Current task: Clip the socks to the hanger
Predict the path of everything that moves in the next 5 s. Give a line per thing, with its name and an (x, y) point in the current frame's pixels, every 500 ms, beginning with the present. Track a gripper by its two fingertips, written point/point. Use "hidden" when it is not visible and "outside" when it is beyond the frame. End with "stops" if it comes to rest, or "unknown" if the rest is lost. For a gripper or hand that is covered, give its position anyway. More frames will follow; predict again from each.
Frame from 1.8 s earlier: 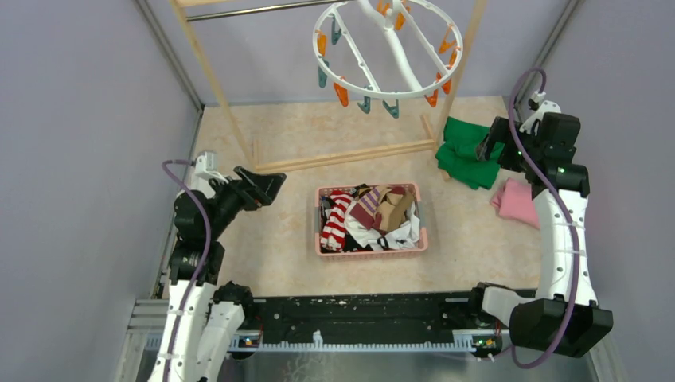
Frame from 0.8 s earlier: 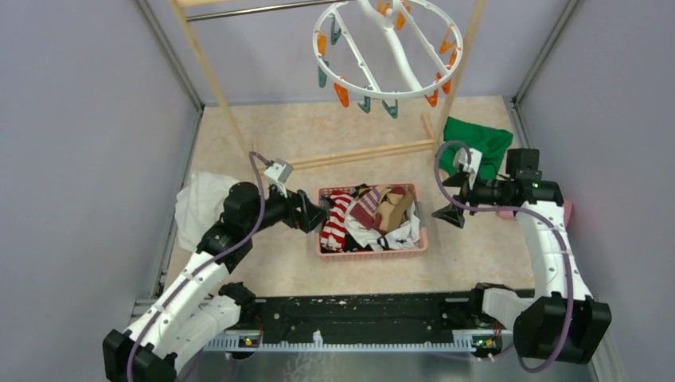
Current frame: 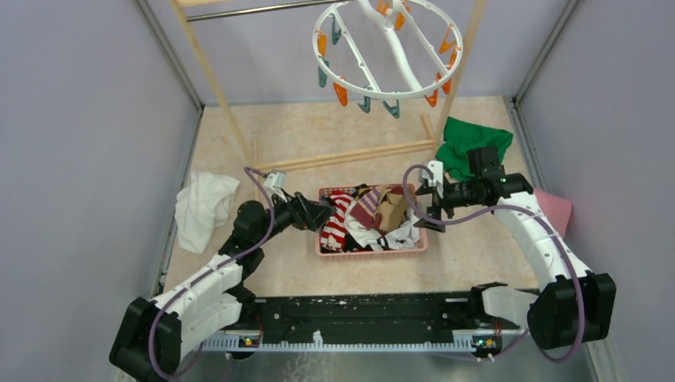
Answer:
tan sock with maroon cuff and purple stripes: (378, 208) (378, 208) (378, 208) (378, 209) (378, 209) (381, 206) (385, 197) (388, 192) stops
robot's left gripper: (319, 203)/(335, 207) (331, 191)/(341, 194) (322, 198)/(329, 200) (316, 202)/(326, 204) (317, 203)/(326, 206) (324, 191)/(333, 206) (333, 174)/(337, 183) (345, 178)/(349, 185) (355, 178)/(362, 183) (374, 176)/(381, 179) (379, 169)/(386, 172)
robot's right gripper: (413, 224)/(414, 195) (391, 218)/(390, 202) (365, 223)/(361, 209) (362, 212)/(356, 194) (364, 206)/(364, 205) (375, 198)/(376, 197) (385, 173)/(386, 172) (391, 166)/(392, 165) (396, 160)/(396, 160) stops

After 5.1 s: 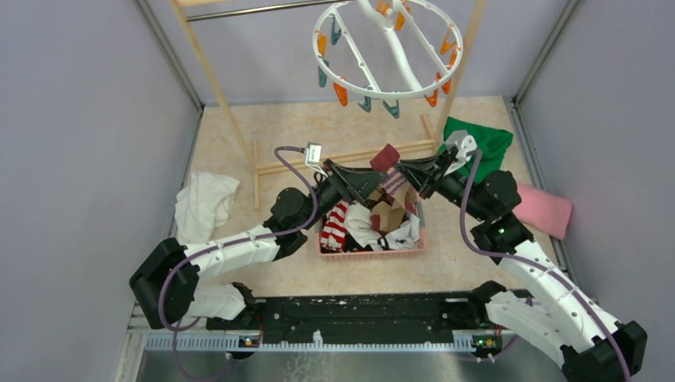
tan sock with maroon cuff and purple stripes: (391, 189) (390, 190) (387, 191) (379, 201) (379, 216) (378, 214) (383, 206) (384, 205) (384, 204) (380, 200) (369, 197)
robot's left gripper: (379, 169)/(386, 172) (380, 164)/(385, 168) (382, 171)/(382, 171) (374, 186)/(374, 186) (380, 196)/(380, 196) (376, 191)/(377, 192) (359, 174)/(373, 201) (372, 168)/(380, 183) (380, 180)/(380, 180) (378, 174)/(378, 174) (364, 168)/(364, 168)
robot's right gripper: (396, 161)/(397, 160) (394, 163)/(395, 162) (393, 171)/(400, 161) (382, 204)/(388, 171) (380, 202)/(381, 184) (384, 190)/(384, 189) (389, 179)/(390, 177) (389, 178)/(390, 177) (389, 177)/(389, 176) (390, 182)/(400, 158) (393, 166)/(410, 139)

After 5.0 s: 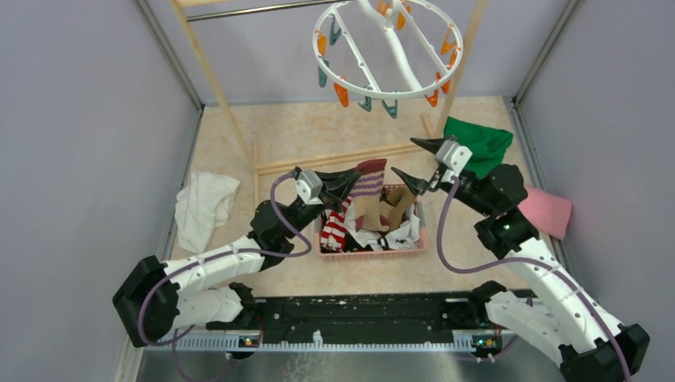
tan sock with maroon cuff and purple stripes: (368, 196) (361, 196) (360, 195) (359, 194) (358, 193) (358, 192) (358, 192) (360, 192) (368, 188) (374, 185) (376, 181)
robot's left gripper: (363, 169)/(363, 169) (351, 167)/(351, 167) (350, 164)/(350, 164) (350, 164)/(350, 164) (347, 160)/(347, 160) (345, 160)/(345, 160) (346, 160)/(346, 160) (348, 162)/(348, 162) (365, 151)/(365, 151) (373, 152)/(373, 152) (369, 143)/(369, 143)
robot's right gripper: (392, 165)/(410, 139) (374, 150)/(397, 129) (387, 123)/(408, 111) (379, 116)/(403, 103) (379, 102)/(401, 91) (379, 98)/(398, 90) (381, 95)/(398, 87) (386, 90)/(395, 87) (385, 94)/(393, 91) (383, 99)/(390, 97) (386, 98)/(393, 96)

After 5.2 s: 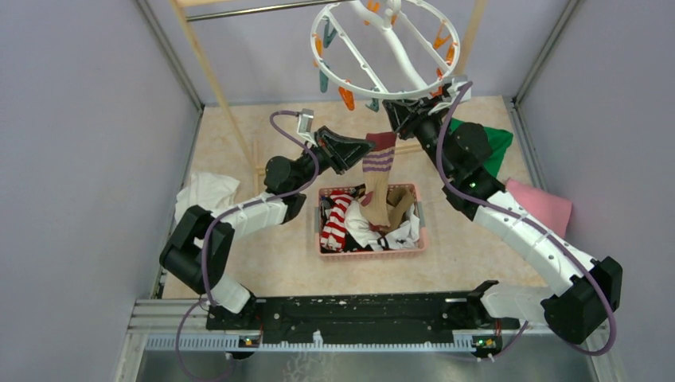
robot's left gripper: (375, 142)/(375, 142) (380, 144)/(380, 144) (386, 138)/(386, 138) (387, 131)/(387, 131) (387, 132)/(387, 132) (388, 130)/(388, 130) (389, 130)/(389, 130) (389, 132)/(389, 132) (389, 130)/(389, 130) (389, 127)/(389, 127) (389, 134)/(389, 134)

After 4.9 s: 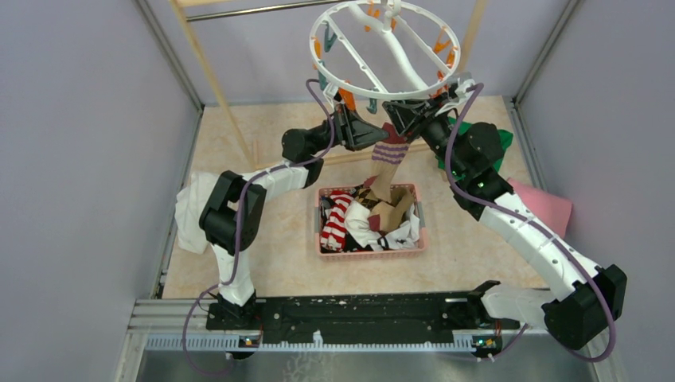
tan sock with maroon cuff and purple stripes: (385, 171) (385, 170) (386, 169) (386, 170) (386, 169) (387, 168) (387, 169) (385, 176) (382, 186) (374, 197) (372, 202)
robot's left gripper: (389, 132)/(389, 132) (390, 131)/(390, 131) (390, 130)/(390, 130) (390, 135)/(390, 135) (391, 130)/(391, 130) (391, 131)/(391, 131) (391, 132)/(391, 132) (391, 131)/(391, 131) (388, 157)/(388, 157) (380, 175)/(380, 175) (370, 179)/(370, 179)
robot's right gripper: (386, 101)/(391, 98) (384, 102)/(389, 99) (383, 102)/(389, 99) (382, 103)/(388, 100) (382, 102)/(388, 99) (384, 101)/(389, 98) (382, 103)/(388, 99) (379, 106)/(384, 103) (377, 111)/(387, 102) (383, 132)/(399, 111) (394, 197)/(399, 166)

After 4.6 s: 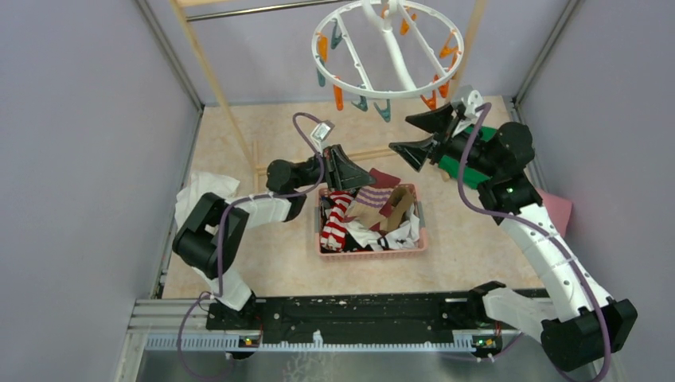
tan sock with maroon cuff and purple stripes: (372, 199) (372, 203) (378, 201) (381, 196) (385, 192) (386, 185) (385, 184) (385, 182) stops
robot's left gripper: (376, 178)/(376, 178) (373, 182)/(373, 182) (377, 178)/(377, 178) (376, 172)/(376, 172) (350, 142)/(358, 157) (335, 112)/(352, 109) (344, 117)/(362, 114) (346, 104)/(363, 102) (344, 94)/(361, 93) (344, 91)/(361, 91) (344, 93)/(362, 96)
robot's right gripper: (389, 143)/(404, 118) (393, 205)/(397, 174) (390, 190)/(392, 176) (392, 176)/(393, 173) (399, 165)/(399, 164) (400, 158)/(400, 157) (398, 157)/(399, 156) stops

